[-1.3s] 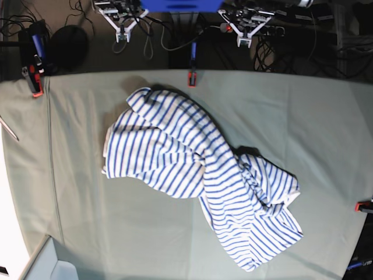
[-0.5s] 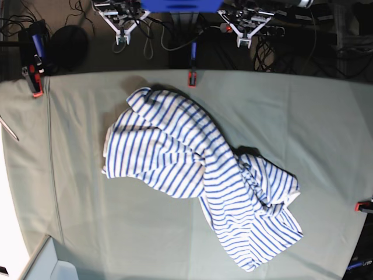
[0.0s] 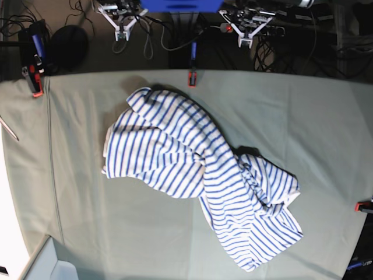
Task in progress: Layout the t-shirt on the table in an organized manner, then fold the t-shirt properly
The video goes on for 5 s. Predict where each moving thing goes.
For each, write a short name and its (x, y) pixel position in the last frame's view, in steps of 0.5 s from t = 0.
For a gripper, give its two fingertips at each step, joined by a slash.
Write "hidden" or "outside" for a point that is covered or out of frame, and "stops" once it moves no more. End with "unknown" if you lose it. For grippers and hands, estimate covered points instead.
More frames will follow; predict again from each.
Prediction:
blue-striped white t-shirt: (204, 171) (204, 171) (204, 171) (204, 171) (204, 171) (204, 171) (204, 171) (236, 151) (262, 139) (278, 141) (292, 150)
robot's left gripper: (241, 18)/(241, 18) (263, 17)/(263, 17) (261, 36)/(261, 36) (253, 118)/(253, 118) (253, 154)/(235, 155) (237, 142)/(221, 146) (223, 147)/(222, 147) (286, 120)/(285, 120) (343, 124)/(342, 124) (356, 120)/(356, 121) (372, 181)/(372, 182)
robot's right gripper: (131, 14)/(130, 14) (125, 9)/(124, 9) (119, 17)/(117, 17) (109, 31)/(108, 31) (105, 30)/(104, 30) (97, 30)/(96, 30) (97, 22)/(96, 22) (97, 24)/(96, 24) (90, 47)/(88, 47) (112, 71)/(101, 72) (127, 72)/(115, 74)

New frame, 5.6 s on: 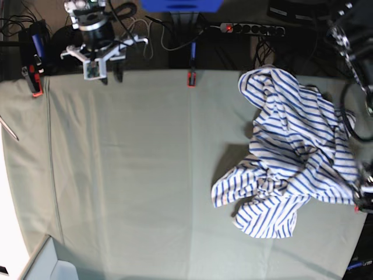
blue-striped white t-shirt: (295, 153) (295, 153) (295, 154) (295, 154) (295, 154) (271, 156) (242, 159) (216, 158) (206, 154) stops
robot's left gripper: (372, 189)/(358, 203) (355, 142)/(337, 158) (250, 177)/(223, 185) (244, 172)/(218, 179) (238, 166)/(213, 174) (232, 168)/(231, 169) (124, 195)/(122, 194) (75, 147)/(71, 143) (191, 182)/(169, 177) (338, 142)/(324, 154) (337, 139)/(326, 152)
robot's right gripper: (123, 78)/(111, 80) (157, 121)/(145, 125) (135, 115)/(123, 119) (108, 117)/(96, 120) (109, 117)/(98, 120) (109, 116)/(97, 119) (42, 125)/(31, 124) outside (14, 103)/(5, 98) (37, 109)/(27, 105) (38, 108)/(28, 104)

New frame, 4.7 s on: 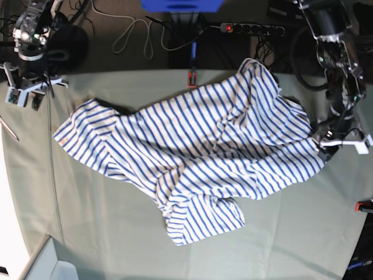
blue-striped white t-shirt: (205, 153) (205, 153) (207, 154) (213, 157) (214, 167) (211, 171) (210, 170) (210, 170) (210, 170) (228, 163) (233, 163)
robot's left gripper: (337, 144)/(325, 157) (340, 141)/(330, 155) (323, 153)/(322, 154) (353, 226)/(353, 227) (361, 272)/(360, 273) (335, 247)/(326, 258) (321, 140)/(312, 148) (298, 109)/(290, 119) (280, 120)/(279, 120) (344, 122)/(343, 123) (343, 116)/(342, 117)
robot's right gripper: (38, 108)/(28, 105) (38, 106)/(28, 103) (37, 107)/(27, 104) (38, 109)/(28, 106) (37, 108)/(27, 105) (33, 112)/(23, 109) (44, 118)/(33, 116) (67, 114)/(56, 113) (107, 111)/(95, 114) (124, 99)/(105, 103) (109, 113)/(91, 114)

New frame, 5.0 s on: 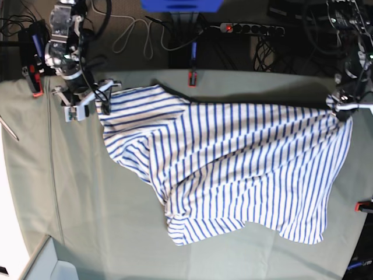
blue-striped white t-shirt: (233, 163) (229, 160) (225, 156) (222, 158) (220, 159) (220, 159) (220, 159) (221, 160) (224, 162) stops
robot's left gripper: (343, 116)/(342, 117) (339, 112)/(336, 117) (359, 134)/(354, 143) (329, 113)/(324, 122) (314, 78)/(309, 87) (304, 69)/(300, 78) (304, 76)/(304, 78) (326, 99)/(326, 100) (365, 119)/(364, 121) (358, 108)/(358, 110) (358, 110)/(358, 112)
robot's right gripper: (109, 113)/(91, 114) (124, 106)/(111, 108) (74, 121)/(73, 121) (51, 138)/(50, 138) (54, 136)/(53, 136) (56, 133)/(55, 133) (56, 130)/(55, 130) (56, 130)/(55, 130) (102, 106)/(101, 106) (107, 94)/(94, 96) (107, 114)/(88, 118)

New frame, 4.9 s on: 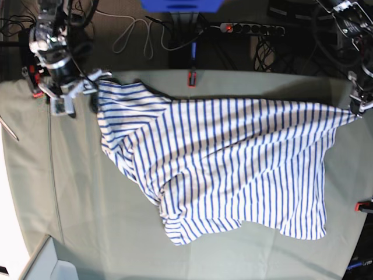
blue-striped white t-shirt: (226, 161) (226, 161) (225, 160) (225, 162) (224, 184) (225, 245) (184, 271) (195, 209) (197, 178) (201, 188) (200, 220)
robot's left gripper: (358, 110)/(357, 111) (357, 110)/(357, 111) (344, 110)/(343, 111) (349, 117)/(349, 119) outside outside outside (349, 198)/(348, 199) outside outside (351, 266)/(350, 267)
robot's right gripper: (98, 111)/(78, 115) (117, 110)/(99, 114) (104, 109)/(103, 109) (100, 110)/(99, 110) (83, 177)/(81, 178) outside outside (65, 181)/(63, 181) (74, 126)/(73, 126) (58, 155)/(56, 155) (53, 236)/(52, 236)

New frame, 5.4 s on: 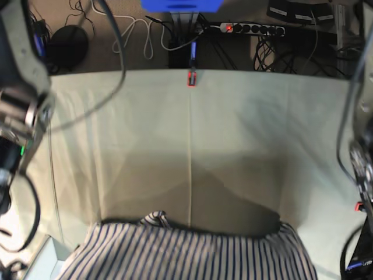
blue-striped white t-shirt: (189, 262) (169, 268) (197, 199) (197, 184) (195, 180) (195, 180) (195, 180) (195, 180) (196, 177) (193, 172) (189, 167)
robot's left gripper: outside outside (338, 177)/(337, 178) (337, 124)/(336, 124) (326, 95)/(325, 96) (326, 94)/(325, 94) (326, 94)/(325, 94) (326, 94)/(325, 95) (328, 93)/(327, 93) (337, 101)/(336, 102) (331, 99)/(330, 100)
robot's right gripper: outside outside (79, 169)/(77, 169) (85, 127)/(83, 128) (92, 102)/(91, 102) (99, 101)/(97, 101) (98, 100)/(97, 100) (99, 100)/(98, 100) (95, 98)/(94, 98) (78, 101)/(77, 102) (58, 97)/(57, 97)

